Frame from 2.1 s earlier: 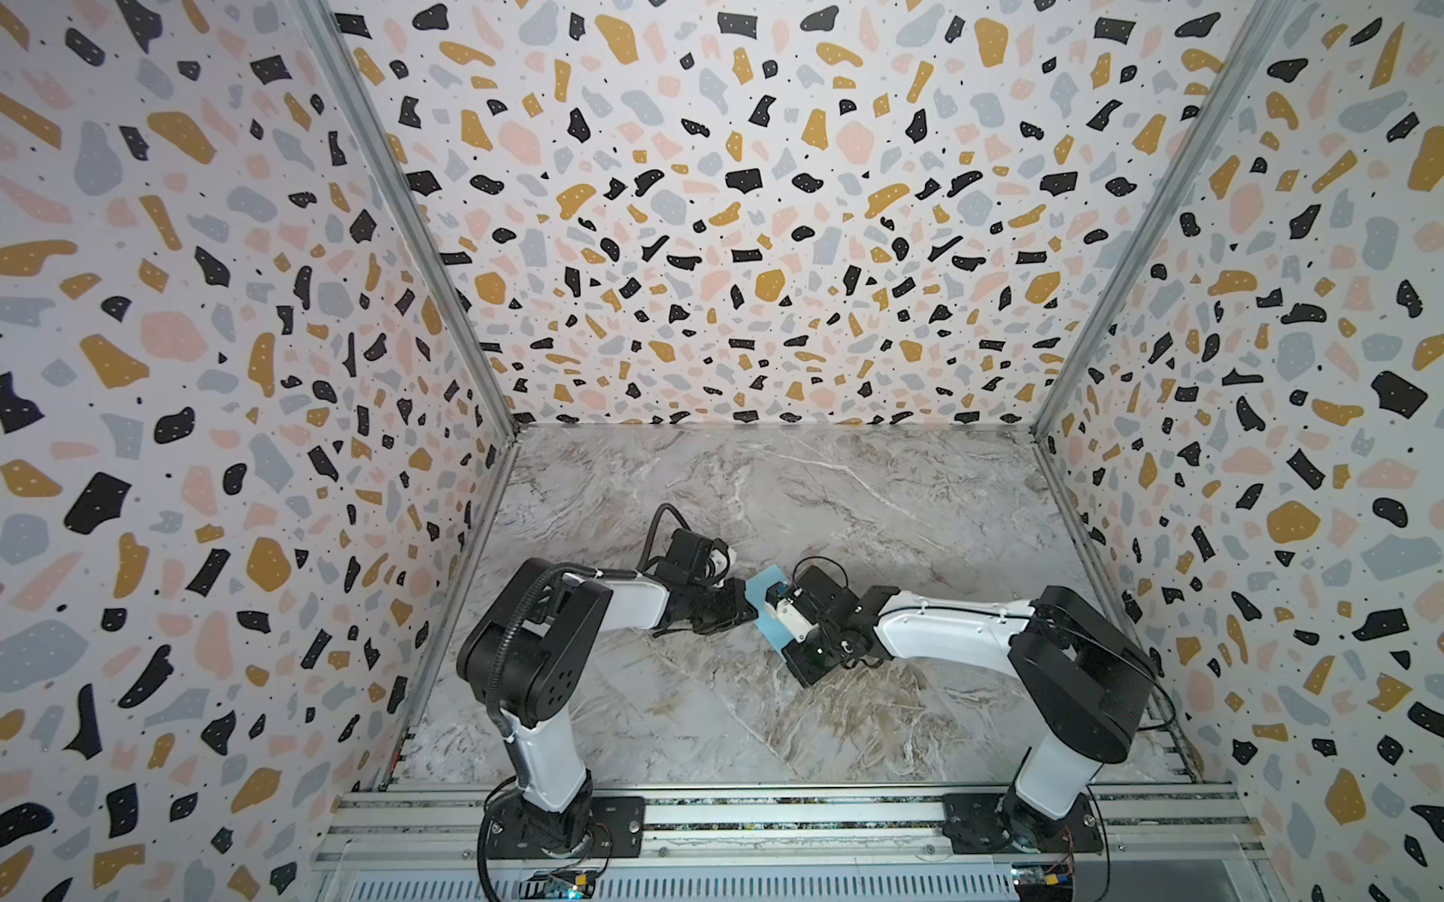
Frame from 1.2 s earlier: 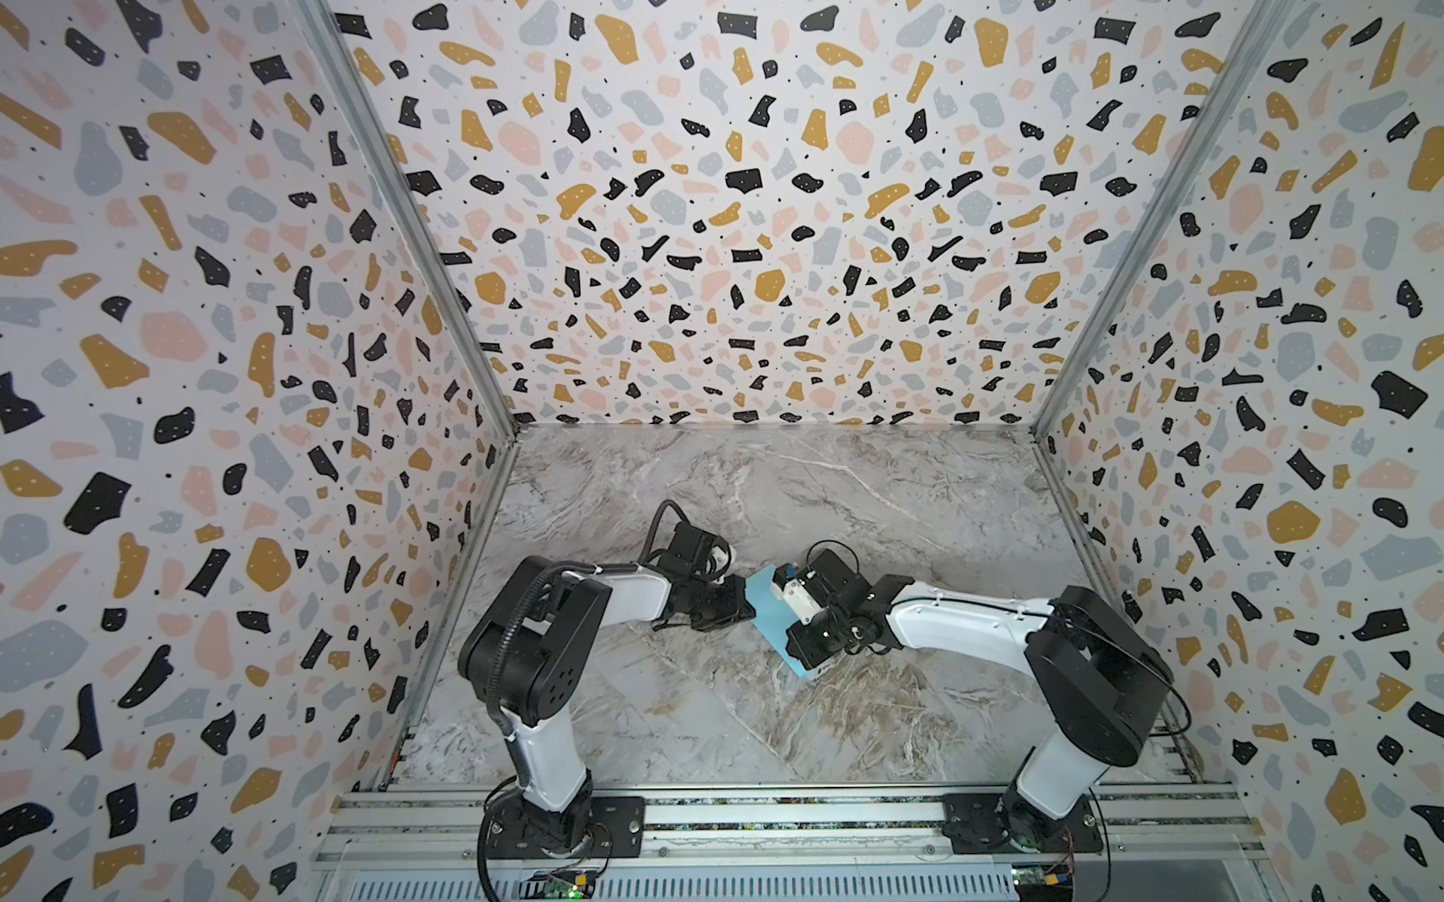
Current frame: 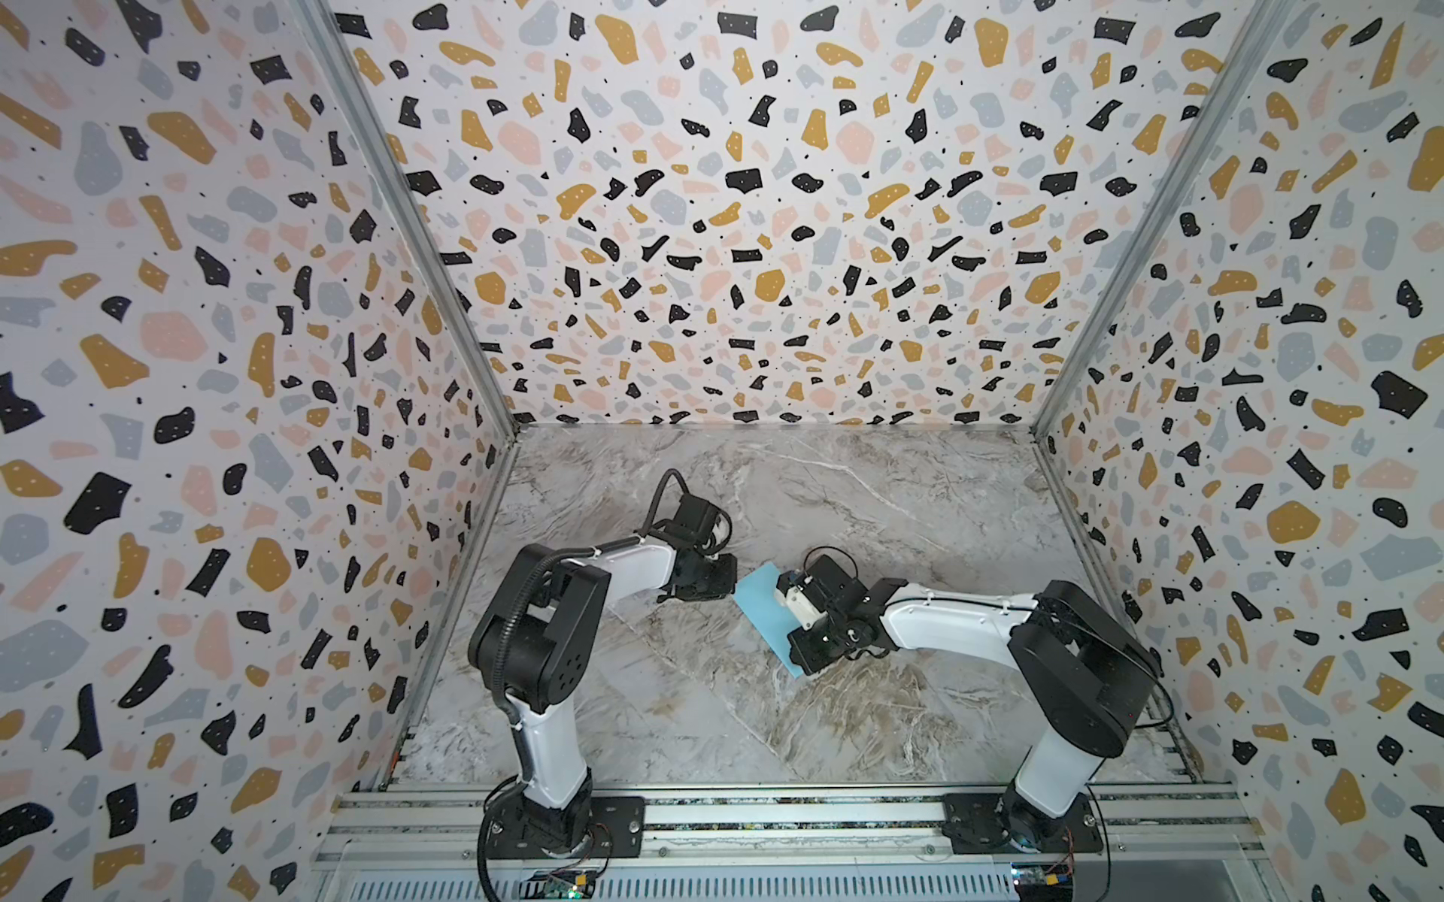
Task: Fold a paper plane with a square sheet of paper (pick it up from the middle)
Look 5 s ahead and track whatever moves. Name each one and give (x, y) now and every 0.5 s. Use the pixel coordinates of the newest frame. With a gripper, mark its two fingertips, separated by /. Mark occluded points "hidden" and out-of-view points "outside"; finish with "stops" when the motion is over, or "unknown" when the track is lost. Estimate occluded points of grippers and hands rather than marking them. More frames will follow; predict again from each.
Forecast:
robot's left gripper: (728, 585)/(728, 585) (714, 570)/(725, 568) (730, 593)/(751, 586) (750, 589)/(765, 584) (752, 565)/(774, 558) (778, 589)/(793, 584) (777, 592)/(792, 587) (777, 590)/(795, 584) (778, 590)/(796, 583) (777, 597)/(792, 592) (776, 599)/(791, 595)
robot's right gripper: (789, 659)/(793, 657) (786, 628)/(804, 624) (821, 618)/(843, 618) (816, 644)/(834, 646) (827, 647)/(844, 656) (824, 652)/(837, 660) (822, 653)/(833, 660) (824, 644)/(835, 653) (822, 647)/(828, 652) (822, 636)/(822, 636) (800, 624)/(800, 624)

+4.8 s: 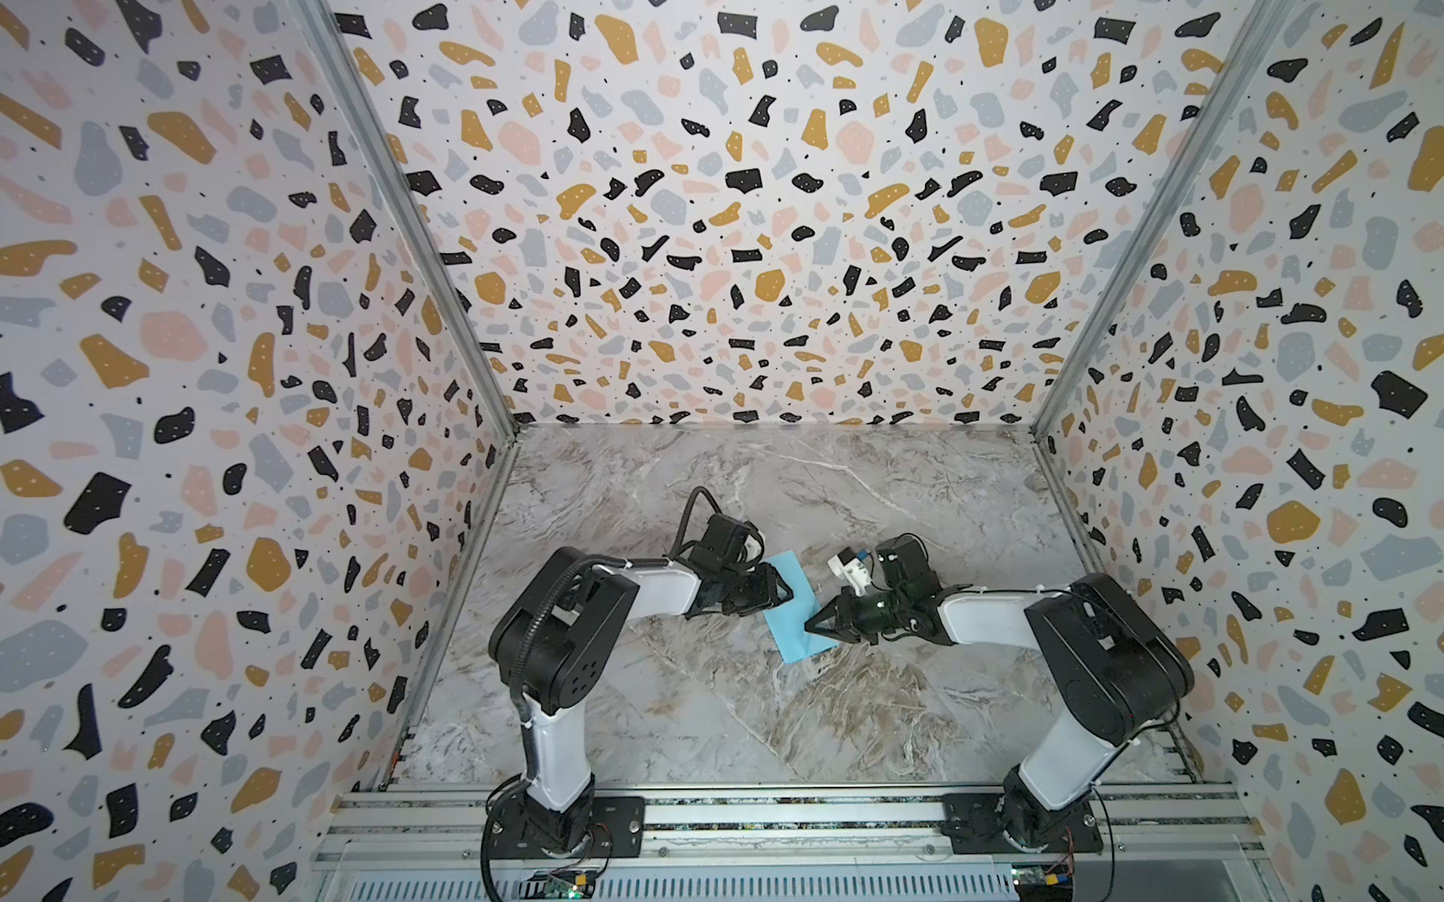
robot's right gripper: (806, 626)/(806, 626) (803, 626)/(803, 626) (801, 626)/(801, 626) (790, 615)/(790, 615) stops

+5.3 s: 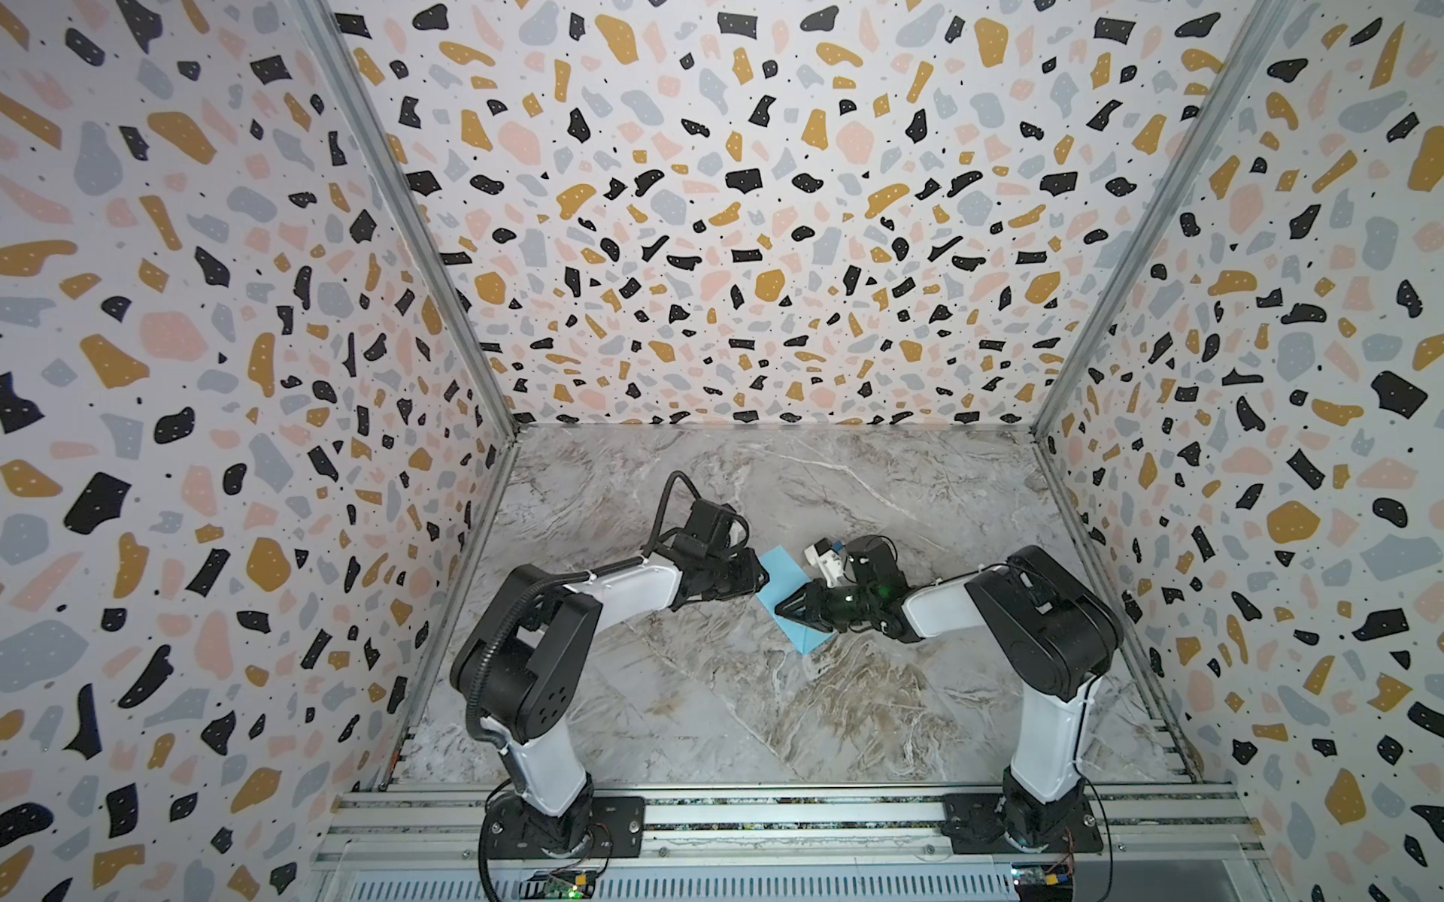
robot's left gripper: (755, 580)/(769, 577) (777, 592)/(779, 591) (780, 612)/(780, 612) stops
robot's right gripper: (779, 608)/(786, 612) (786, 613)/(786, 613) (786, 613)/(786, 613) (789, 611)/(789, 611) (796, 609)/(797, 609) (804, 595)/(812, 597) (801, 598)/(808, 598) (794, 620)/(797, 621) (796, 642)/(798, 642) (794, 601)/(796, 601) (805, 597)/(807, 597)

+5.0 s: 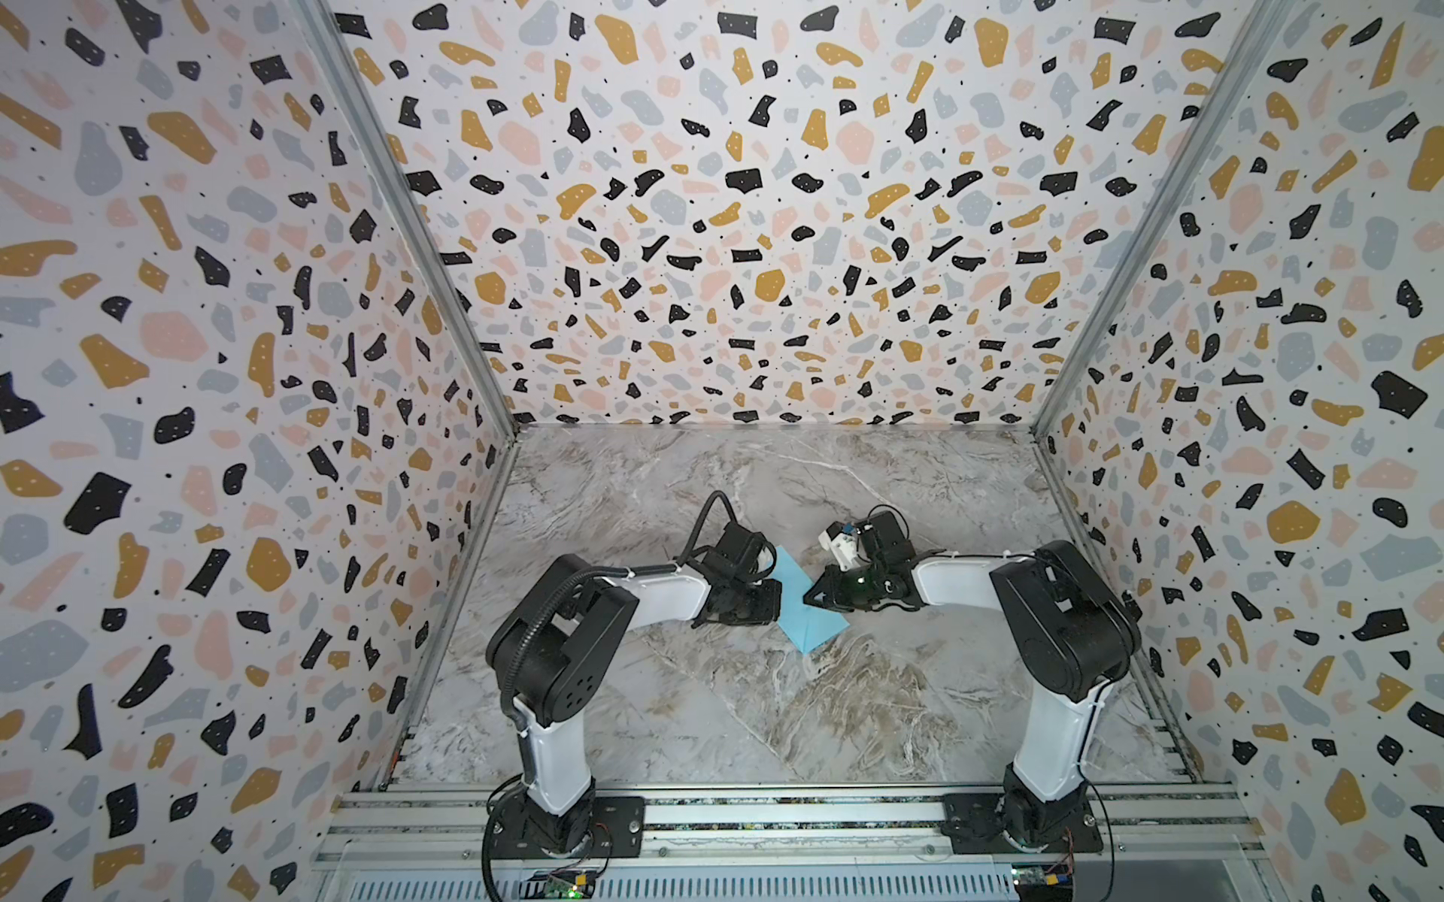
robot's left gripper: (777, 610)/(777, 610) (777, 610)/(777, 610) (776, 610)/(776, 610) (776, 610)/(776, 610) (776, 610)/(776, 610) (776, 607)/(776, 607) (803, 608)/(811, 609) (806, 639)/(806, 639) (799, 650)/(799, 650) stops

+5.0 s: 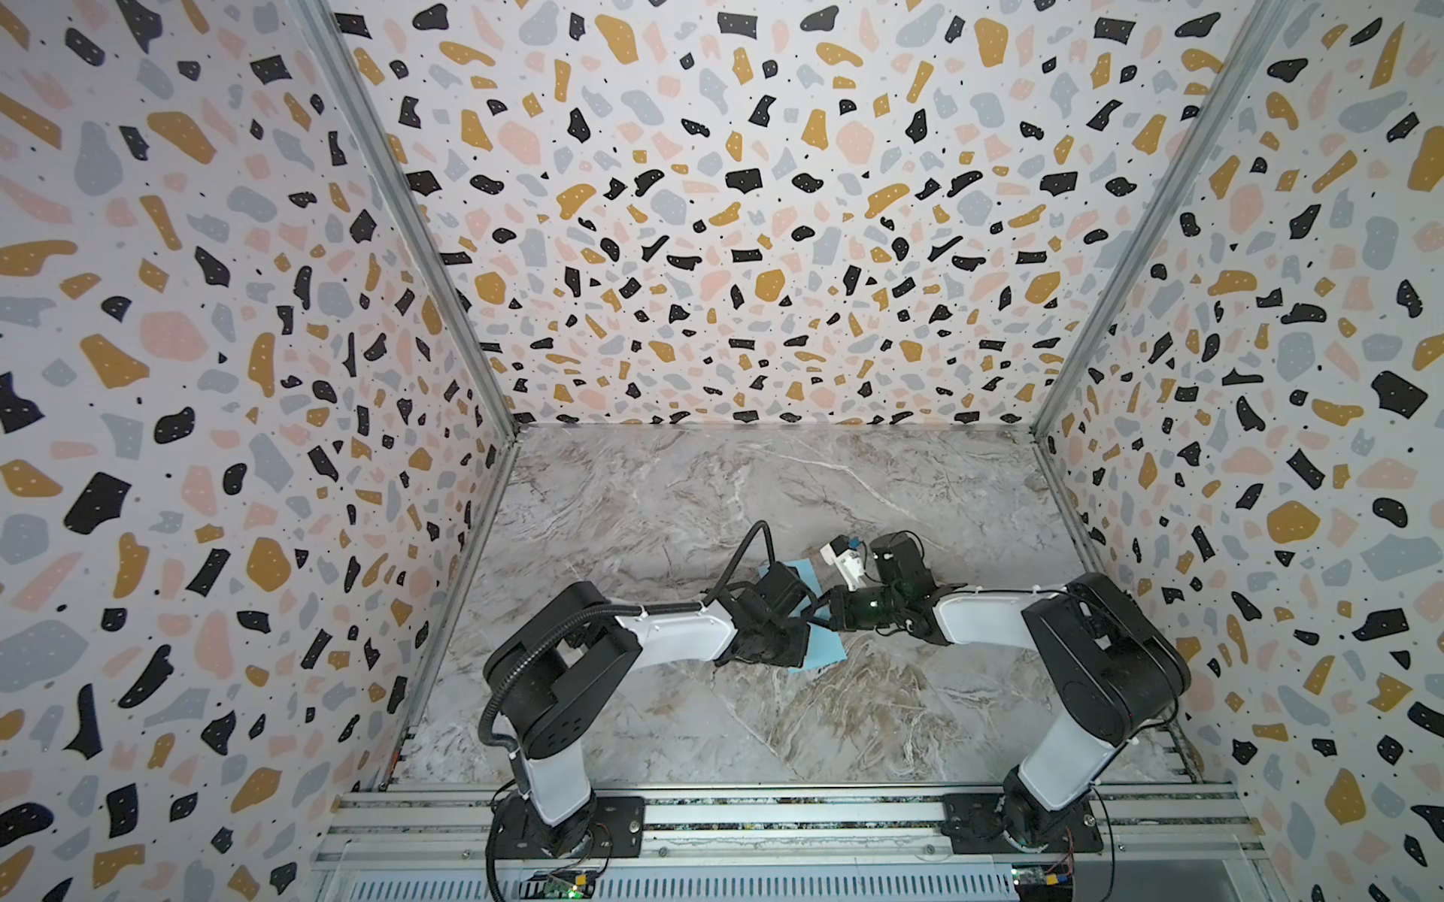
robot's right gripper: (803, 613)/(804, 613) (800, 629)/(801, 629) (808, 626)/(809, 626) (838, 587)/(840, 587) (805, 626)/(806, 626) (840, 594)/(841, 594) (815, 620)/(816, 620) stops

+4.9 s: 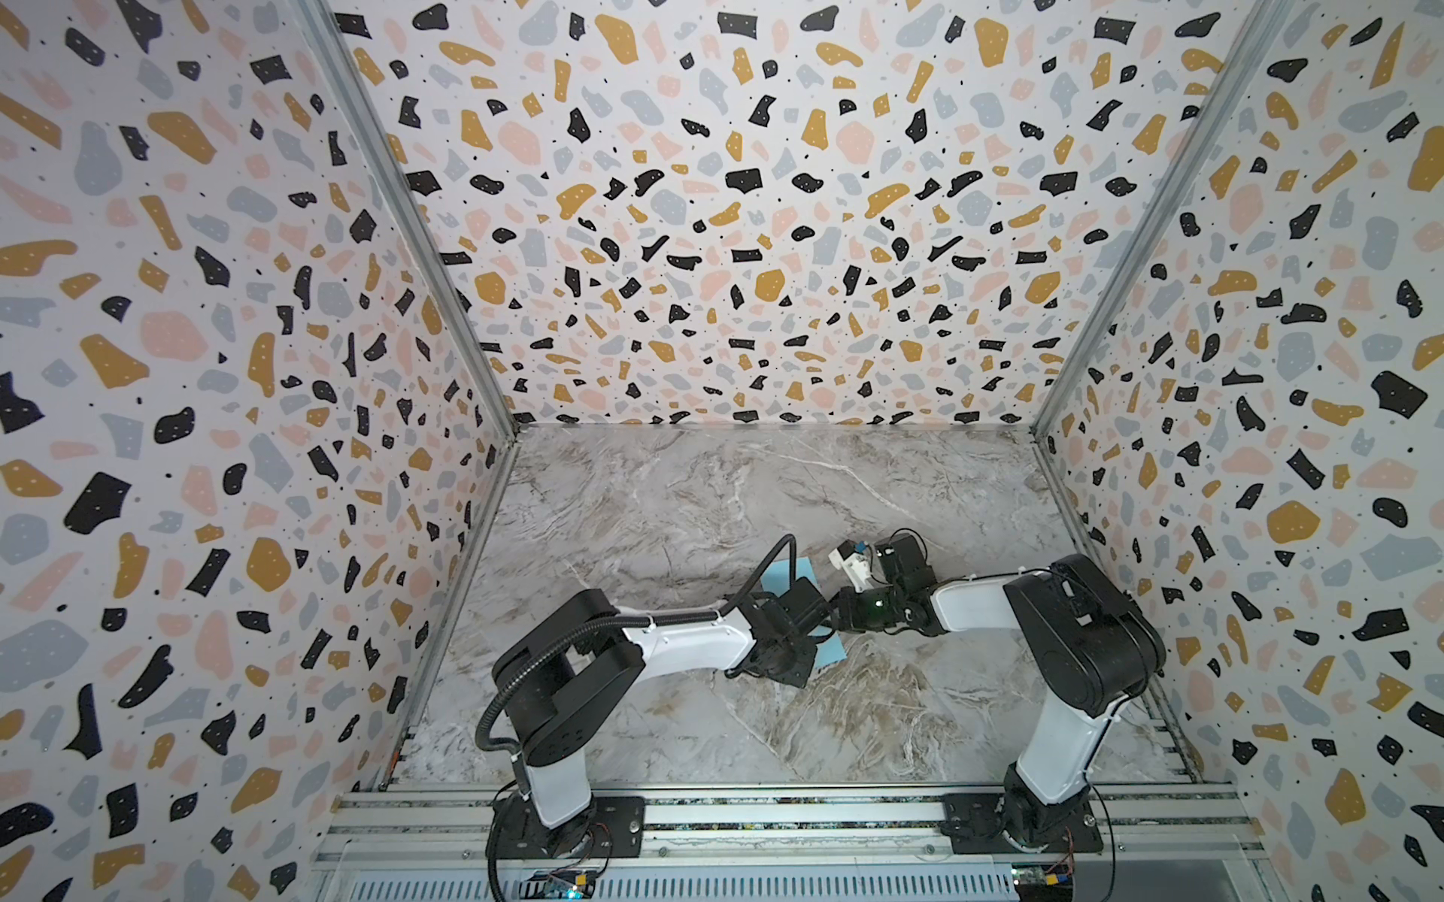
robot's left gripper: (795, 667)/(795, 667) (800, 657)/(800, 657) (796, 658)/(796, 658) (796, 656)/(796, 656) (796, 656)/(796, 656) (802, 653)/(802, 653) (812, 632)/(812, 632) (804, 633)/(804, 633) stops
robot's right gripper: (816, 617)/(816, 617) (817, 618)/(818, 618) (826, 636)/(827, 637) (830, 630)/(831, 630) (835, 630)/(835, 630) (856, 610)/(859, 612) (840, 625)/(850, 632) (836, 625)/(846, 635) (832, 626)/(841, 635) (823, 627)/(831, 636) (822, 628)/(822, 628)

